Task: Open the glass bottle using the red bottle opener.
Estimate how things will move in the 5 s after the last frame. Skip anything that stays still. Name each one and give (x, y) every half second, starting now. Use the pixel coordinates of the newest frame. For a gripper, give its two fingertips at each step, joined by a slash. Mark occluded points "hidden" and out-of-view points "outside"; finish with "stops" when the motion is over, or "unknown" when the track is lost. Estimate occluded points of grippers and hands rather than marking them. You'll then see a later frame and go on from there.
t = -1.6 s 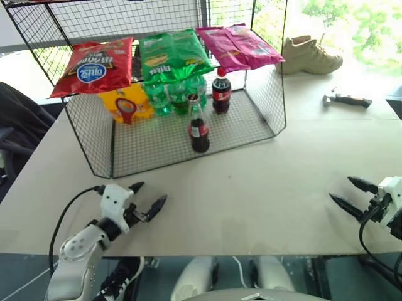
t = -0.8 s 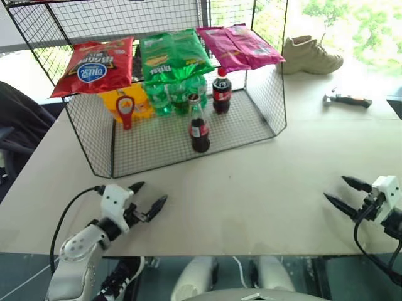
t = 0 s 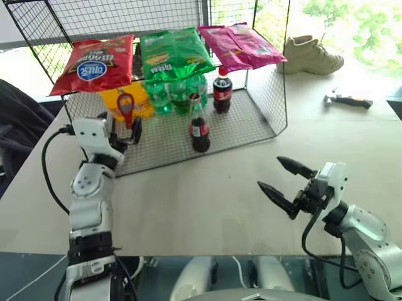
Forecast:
red bottle opener: (127, 109) (126, 109) (125, 110) (132, 112) (164, 129) (197, 146) (218, 153) (223, 156) (225, 156) (243, 151) (287, 127)
left gripper: (107, 112)/(139, 117) (113, 109)/(135, 111) (119, 106)/(131, 106) (130, 106)/(136, 105) (165, 122)/(170, 122) (199, 138)/(203, 139) (222, 145)/(225, 145) (226, 149)/(230, 149) (225, 149)/(229, 150) (214, 149)/(223, 155) (182, 140)/(205, 153)
right gripper: (257, 181)/(276, 157) (253, 182)/(272, 154) (248, 182)/(268, 152) (244, 184)/(263, 153) (238, 193)/(253, 168) (232, 202)/(243, 182) (218, 195)/(227, 180) (213, 178)/(221, 170) (219, 177)/(222, 173) (235, 169)/(238, 166) (275, 142)/(278, 140)

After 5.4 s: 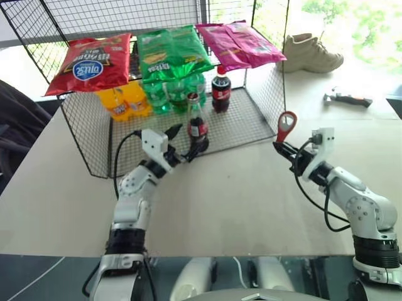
red bottle opener: (285, 128) (276, 127) (273, 129) (285, 111) (280, 111) (278, 113) (277, 114) (277, 115) (276, 115) (275, 116) (267, 118)
glass cola bottle: (197, 125) (198, 125) (201, 122) (222, 144) (225, 149) stops
metal bottle cap: (193, 95) (193, 95) (202, 92) (225, 117) (228, 123) (231, 124) (231, 122) (226, 122) stops
left gripper: (183, 124)/(208, 139) (194, 113)/(217, 122) (199, 114)/(220, 122) (220, 132)/(242, 149) (225, 134)/(249, 156) (227, 129)/(251, 152) (229, 121)/(250, 146) (227, 118)/(246, 143) (229, 117)/(248, 142) (229, 119)/(247, 143) (228, 122)/(246, 143)
right gripper: (273, 143)/(276, 141) (265, 143)/(268, 141) (264, 145)/(267, 143) (273, 127)/(277, 125) (271, 126)/(275, 123) (270, 127)/(273, 124) (269, 128)/(273, 125) (268, 129)/(272, 126) (268, 129)/(272, 127) (267, 130)/(271, 127) (261, 129)/(265, 126)

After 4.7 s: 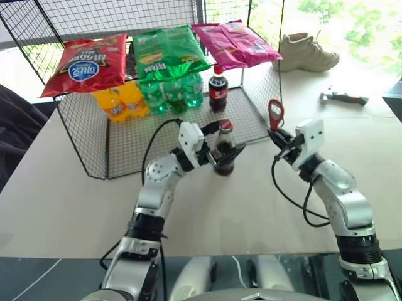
red bottle opener: (275, 116) (261, 120) (246, 124) (234, 127) (233, 126) (233, 123) (234, 122) (237, 122) (239, 121) (241, 121) (250, 116)
glass cola bottle: (225, 149) (224, 149) (224, 150) (223, 150) (223, 150) (224, 150) (226, 149) (228, 149) (230, 149) (232, 148) (235, 149)
left gripper: (228, 120)/(246, 144) (228, 123)/(245, 143) (228, 126)/(244, 142) (227, 129)/(243, 141) (228, 128)/(244, 141) (228, 128)/(245, 140) (229, 128)/(246, 140) (232, 127)/(248, 140) (233, 127)/(250, 140) (235, 127)/(252, 140) (238, 127)/(254, 141)
right gripper: (267, 130)/(271, 127) (258, 129)/(261, 126) (249, 128)/(251, 124) (241, 127)/(243, 123) (240, 124)/(242, 120) (241, 118)/(243, 114) (243, 116)/(244, 111) (246, 115)/(247, 110) (248, 113)/(249, 108) (250, 111)/(251, 107) (258, 109)/(260, 104)

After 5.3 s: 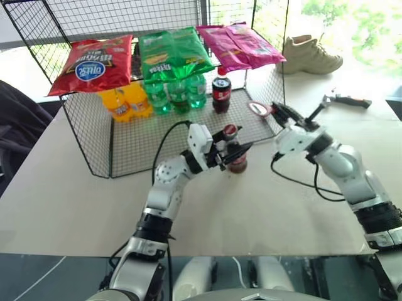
red bottle opener: (263, 110) (254, 116) (250, 123) (253, 125) (251, 126) (252, 123) (258, 113) (254, 119) (251, 124) (260, 114) (269, 115)
metal bottle cap: (230, 129) (234, 128) (241, 124) (242, 124) (241, 126) (242, 126) (244, 124) (244, 125) (244, 125) (293, 231) (294, 233)
left gripper: (241, 127)/(254, 142) (242, 127)/(255, 142) (243, 126)/(259, 139) (243, 126)/(259, 139) (243, 127)/(259, 140) (243, 127)/(259, 140) (245, 127)/(260, 140) (245, 127)/(260, 140) (244, 127)/(260, 140) (244, 127)/(260, 141) (242, 131)/(259, 152)
right gripper: (270, 107)/(273, 102) (261, 116)/(263, 111) (256, 122)/(259, 117) (258, 125)/(260, 120) (257, 126)/(259, 121) (260, 121)/(262, 116) (268, 105)/(270, 100) (263, 114)/(264, 109) (258, 122)/(260, 117) (265, 117)/(268, 113) (271, 122)/(275, 119)

